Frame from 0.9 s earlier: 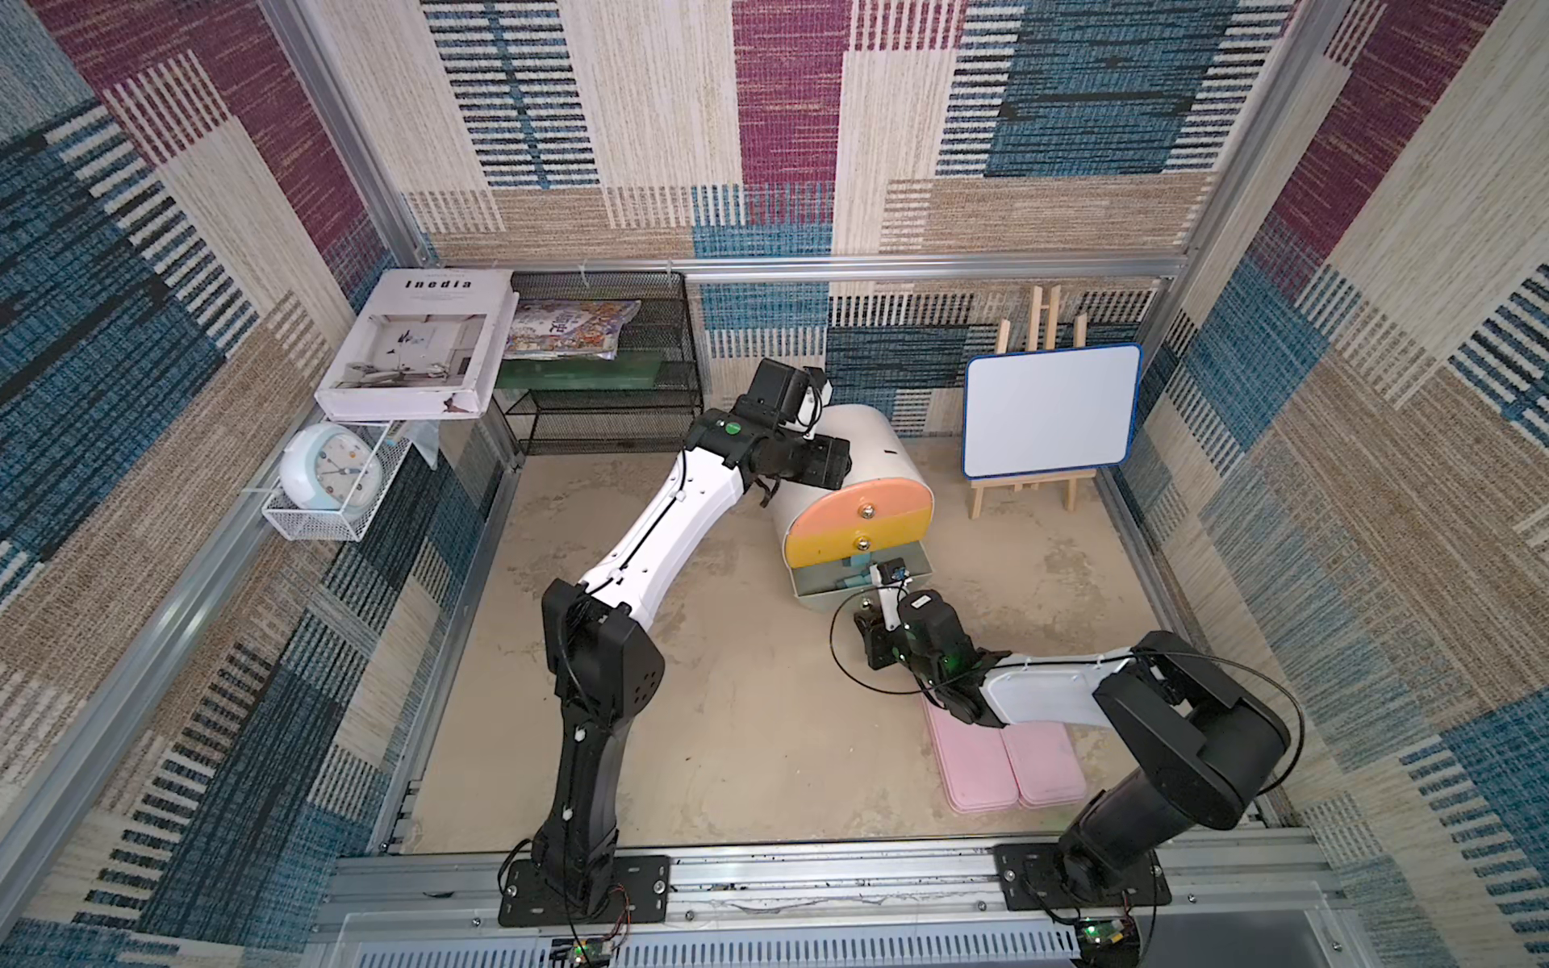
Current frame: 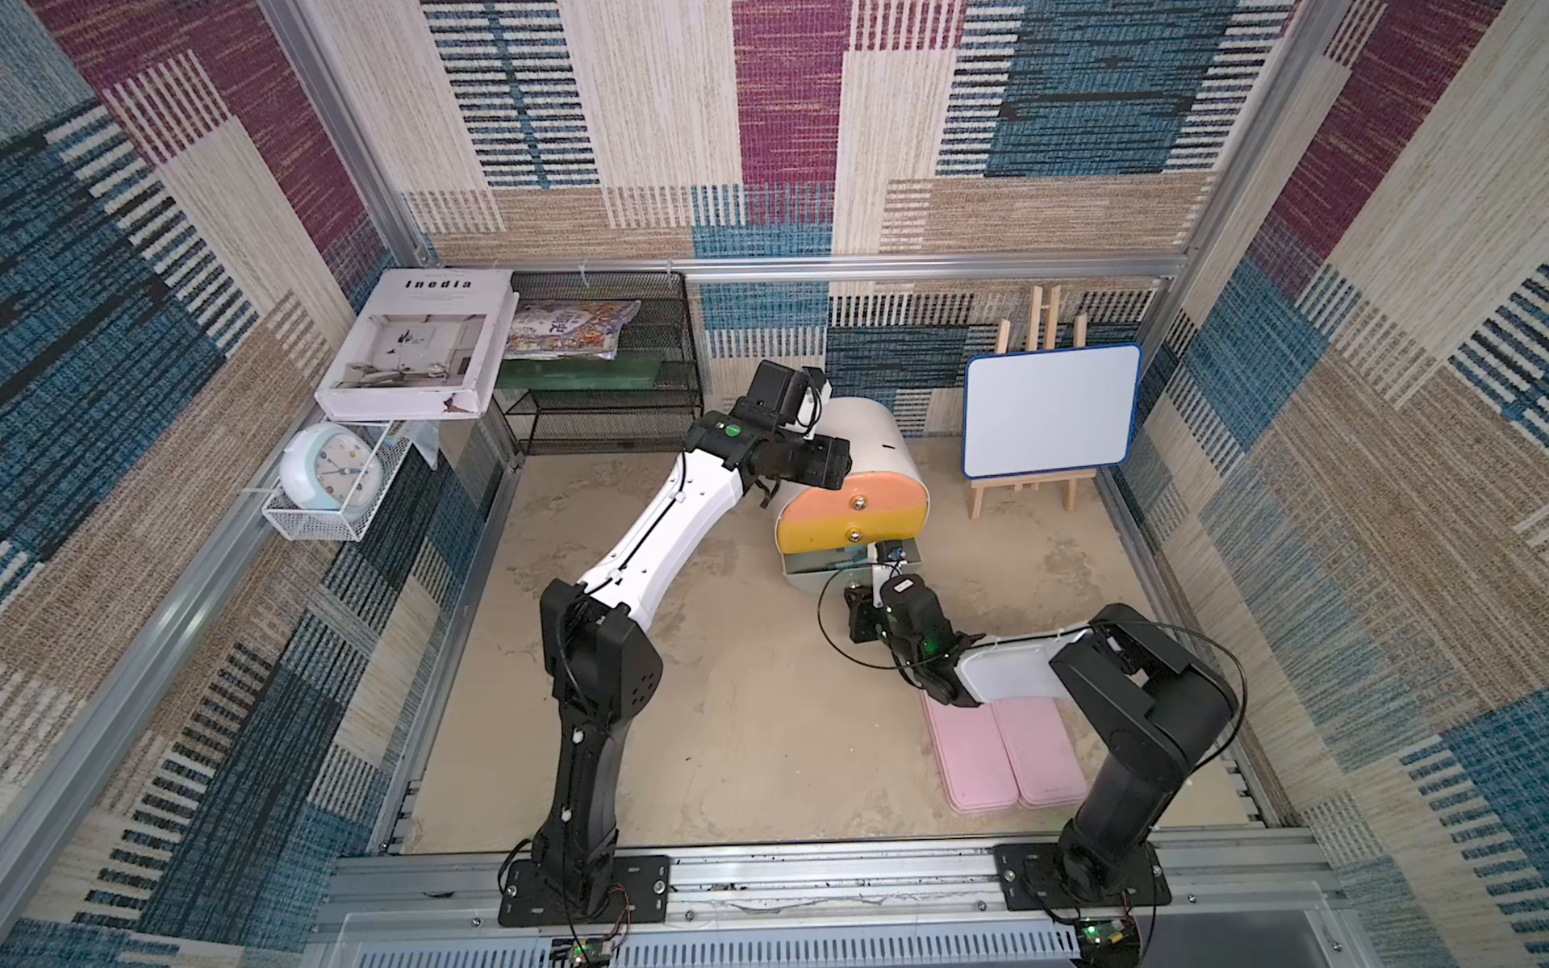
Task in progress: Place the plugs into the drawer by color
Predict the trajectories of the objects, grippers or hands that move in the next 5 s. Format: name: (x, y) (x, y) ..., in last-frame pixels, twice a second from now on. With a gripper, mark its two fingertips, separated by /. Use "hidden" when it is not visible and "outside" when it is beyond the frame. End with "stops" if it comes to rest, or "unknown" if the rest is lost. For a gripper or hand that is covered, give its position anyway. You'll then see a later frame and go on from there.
left gripper: (849, 455)/(842, 482) (843, 437)/(835, 464) (837, 419)/(828, 447) (833, 417)/(825, 439) (831, 424)/(826, 439) stops
right gripper: (849, 588)/(864, 586) (856, 573)/(869, 572) (862, 558)/(874, 557) (858, 535)/(871, 535) (847, 508)/(861, 508) (844, 511)/(858, 511) (864, 569)/(876, 571) (858, 574)/(871, 574) (854, 554)/(867, 554) (853, 538)/(865, 538) (854, 532)/(867, 535)

